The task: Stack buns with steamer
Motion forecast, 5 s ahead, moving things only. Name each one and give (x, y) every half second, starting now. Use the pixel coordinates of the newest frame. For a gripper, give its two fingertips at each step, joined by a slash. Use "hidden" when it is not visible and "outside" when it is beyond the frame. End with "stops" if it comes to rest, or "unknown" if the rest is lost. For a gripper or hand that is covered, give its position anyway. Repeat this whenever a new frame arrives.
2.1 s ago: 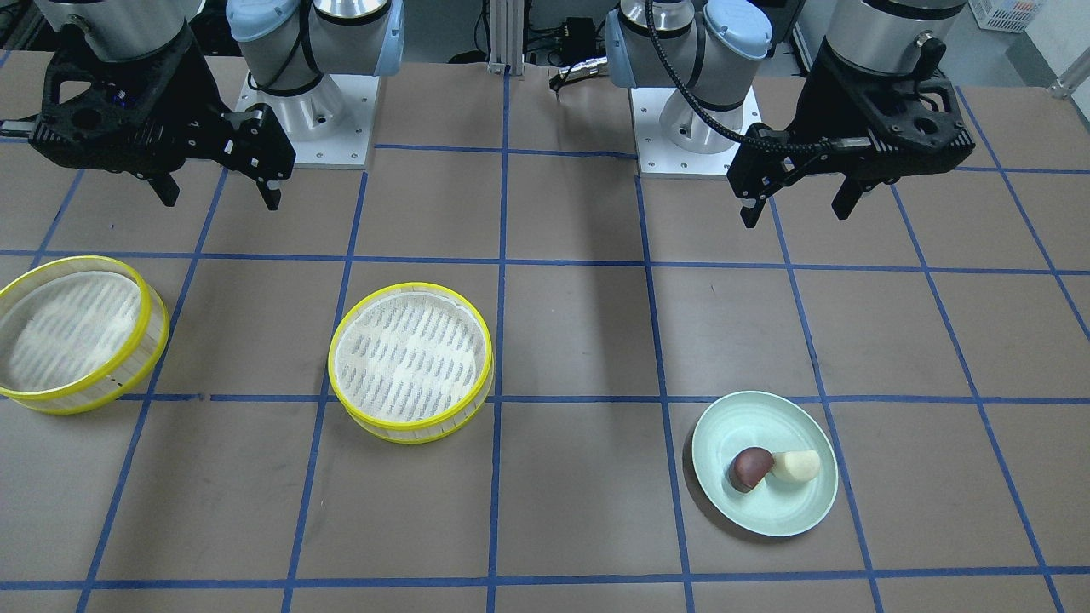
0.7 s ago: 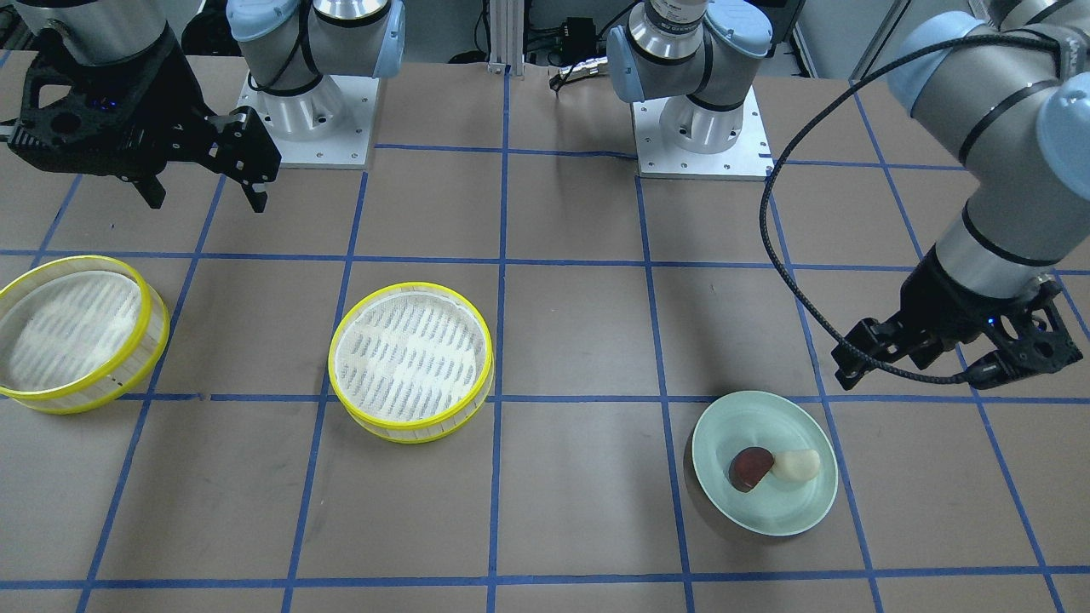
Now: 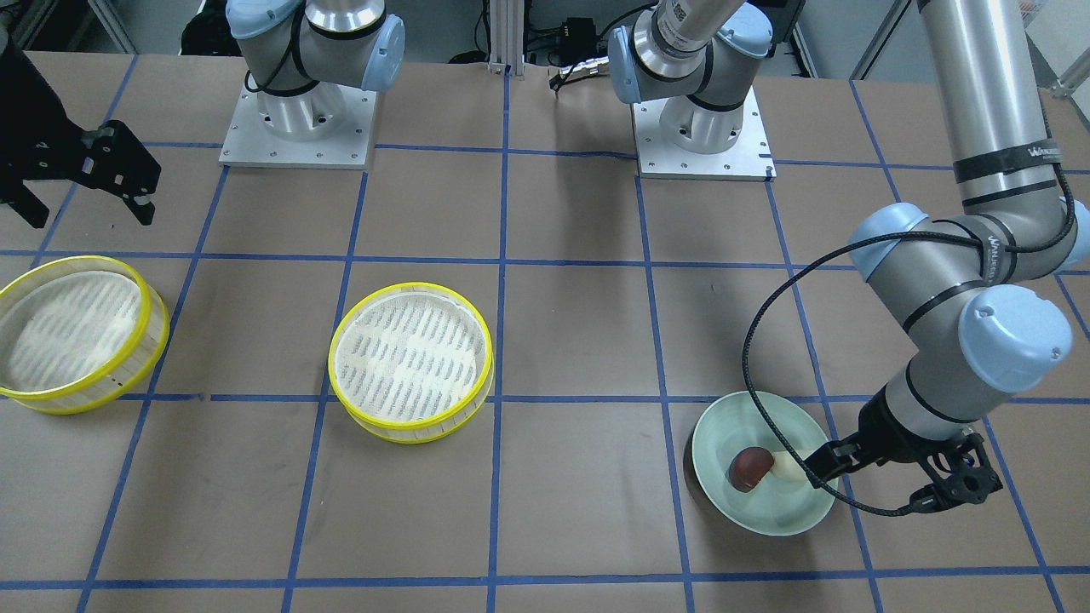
white bun: (795, 465) (795, 465) (795, 465) (795, 465) (795, 465) (789, 463) (737, 450) (611, 419) (485, 388) (392, 369) (375, 378)
yellow-rimmed steamer tray: (75, 334) (75, 334) (75, 334) (75, 334) (75, 333) (75, 325) (82, 316) (99, 304) (116, 292) (144, 288) (199, 300)
robot's left gripper: (871, 460)/(813, 481) (828, 458)/(777, 479) (824, 457)/(773, 478) (819, 458)/(771, 477) (802, 468)/(785, 474) (814, 473)/(810, 474) (731, 445)/(727, 446) (527, 391)/(523, 392) (427, 360)/(423, 361) (432, 356)/(383, 364) (449, 350)/(382, 360)
robot's right gripper: (146, 218)/(48, 221) (57, 232)/outside outside (11, 310)/outside (16, 322)/outside (6, 331)/outside outside outside outside (52, 304)/(44, 306) (118, 315)/(110, 317)

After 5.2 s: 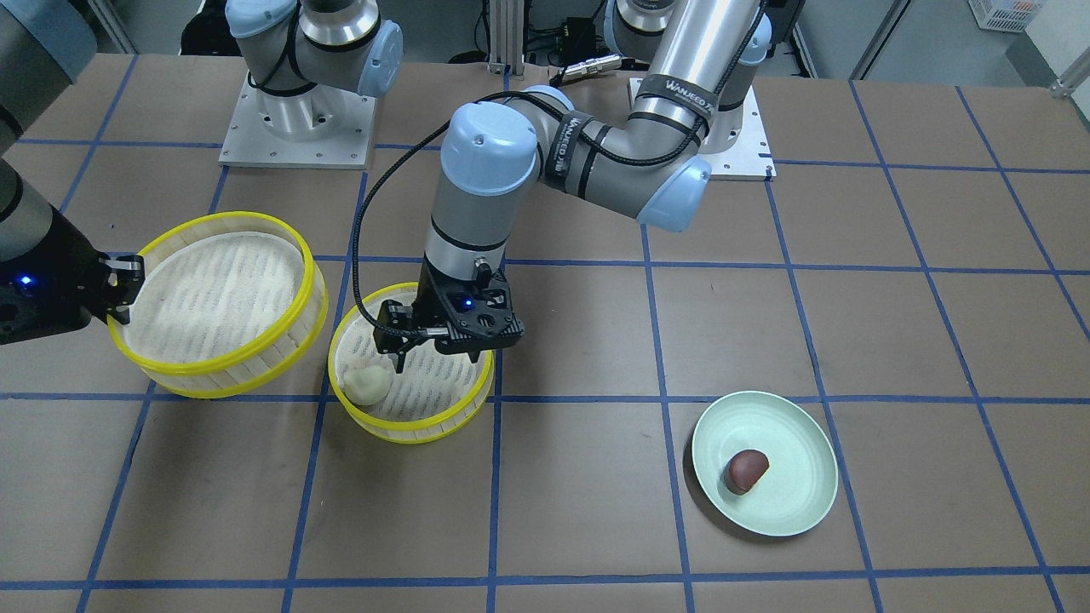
brown bun: (744, 472) (744, 472) (744, 472) (744, 472) (744, 472) (744, 472) (744, 475) (743, 484) (739, 484) (729, 472) (720, 461)
yellow-rimmed steamer tray: (220, 305) (311, 321) (361, 330) (383, 335) (406, 340) stops
robot's left gripper: (472, 361)/(404, 371) (629, 410)/(559, 423) (820, 437)/(757, 453) (835, 448)/(779, 464) (821, 451)/(767, 467) (812, 449)/(758, 466) (789, 449)/(736, 467) (763, 453)/(714, 468) (737, 463)/(724, 466) (745, 463)/(744, 463) (710, 433)/(709, 433)
robot's right gripper: (128, 317)/(120, 318) (208, 325)/(201, 326) (304, 345)/(298, 346) (320, 354)/(313, 355) (322, 353)/(316, 354) (330, 352)/(323, 353) (346, 352)/(303, 358) (344, 302)/(258, 311) (312, 214)/(211, 216) (290, 188)/(190, 185) (286, 181)/(186, 178)

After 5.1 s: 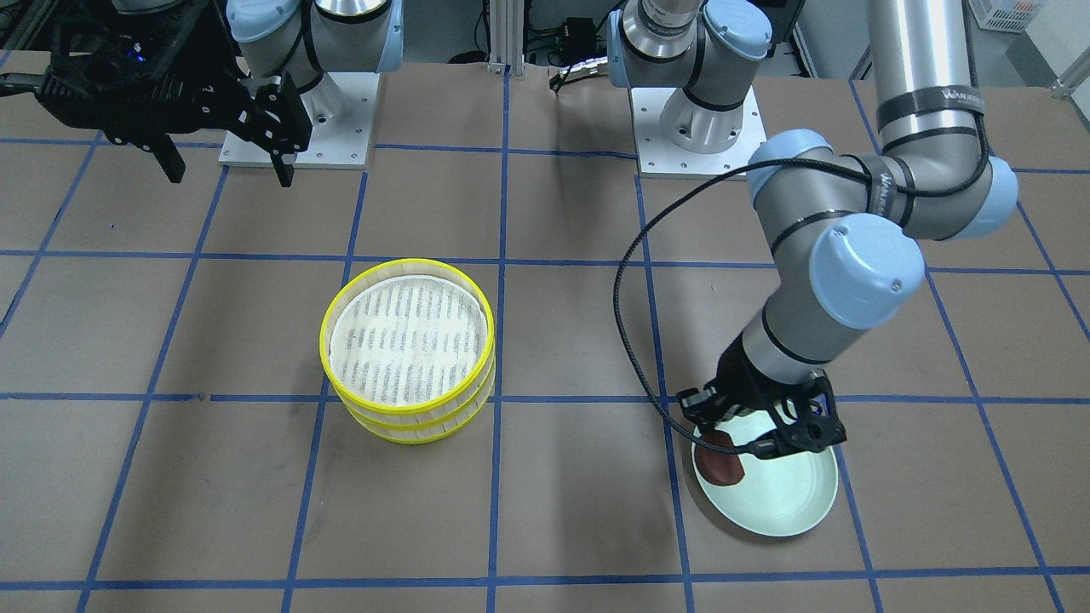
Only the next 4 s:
brown bun: (719, 460) (571, 389) (465, 343) (451, 350) (438, 354) stops
robot's left gripper: (698, 426)/(698, 426) (542, 341)/(542, 341) (458, 315)/(458, 315) (451, 310)/(430, 312) (494, 307)/(424, 313) (667, 348)/(591, 357) (783, 290)/(702, 298) (798, 268)/(716, 276) (801, 270)/(720, 279)

